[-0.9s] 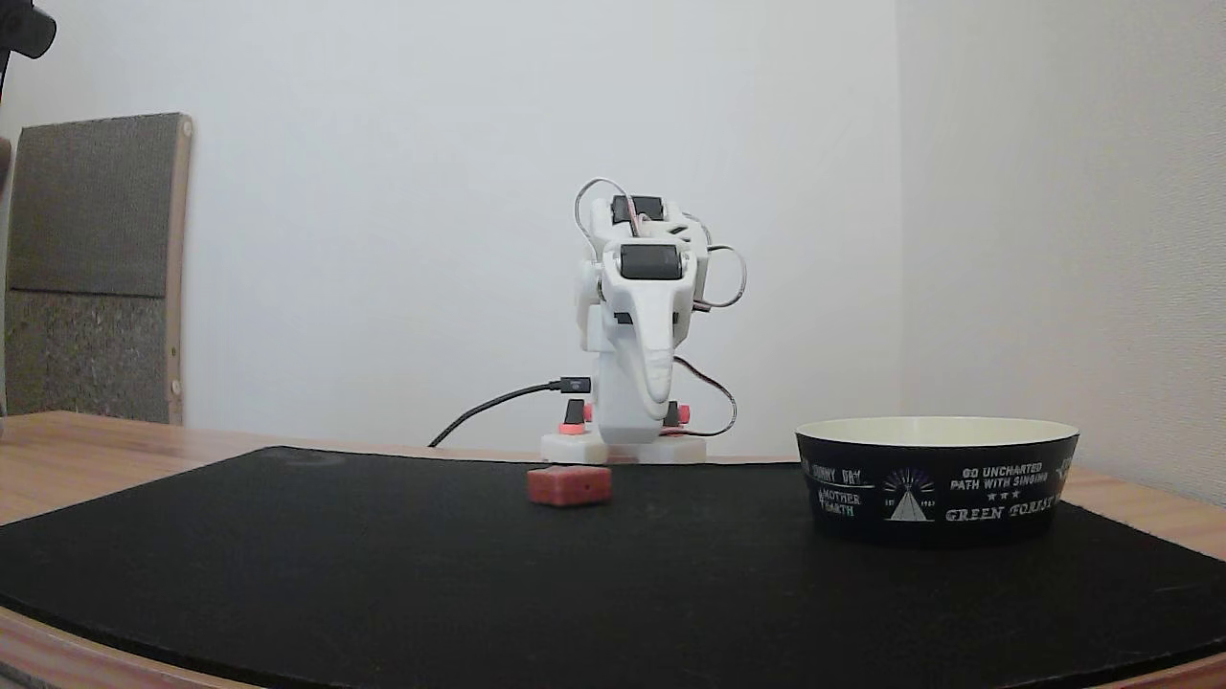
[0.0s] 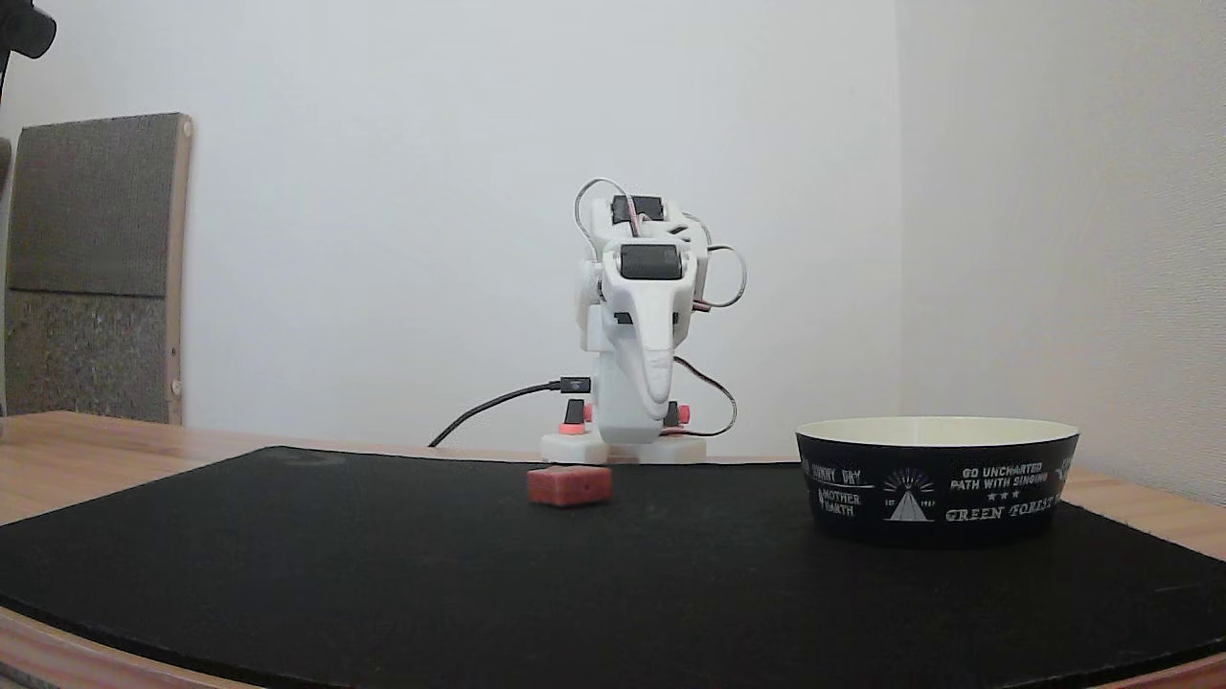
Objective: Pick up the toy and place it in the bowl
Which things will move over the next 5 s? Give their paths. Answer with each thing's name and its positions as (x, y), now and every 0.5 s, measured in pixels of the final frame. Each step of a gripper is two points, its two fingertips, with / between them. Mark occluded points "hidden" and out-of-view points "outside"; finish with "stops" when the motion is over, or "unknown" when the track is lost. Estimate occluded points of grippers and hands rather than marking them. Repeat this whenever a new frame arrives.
red toy block: (569, 486) (569, 486) (569, 486) (569, 486) (569, 486) (569, 486) (569, 486) (610, 451) (711, 363) (804, 288) (907, 412)
white robot gripper: (657, 417)/(659, 398) (657, 417)/(659, 398) (626, 407)/(629, 396) (561, 398)/(587, 394) (502, 408)/(562, 409) (511, 441)/(579, 447) (521, 474)/(595, 485) (572, 462)/(647, 469) (684, 384)/(750, 373) (783, 323)/(842, 288) (808, 376)/(867, 301)

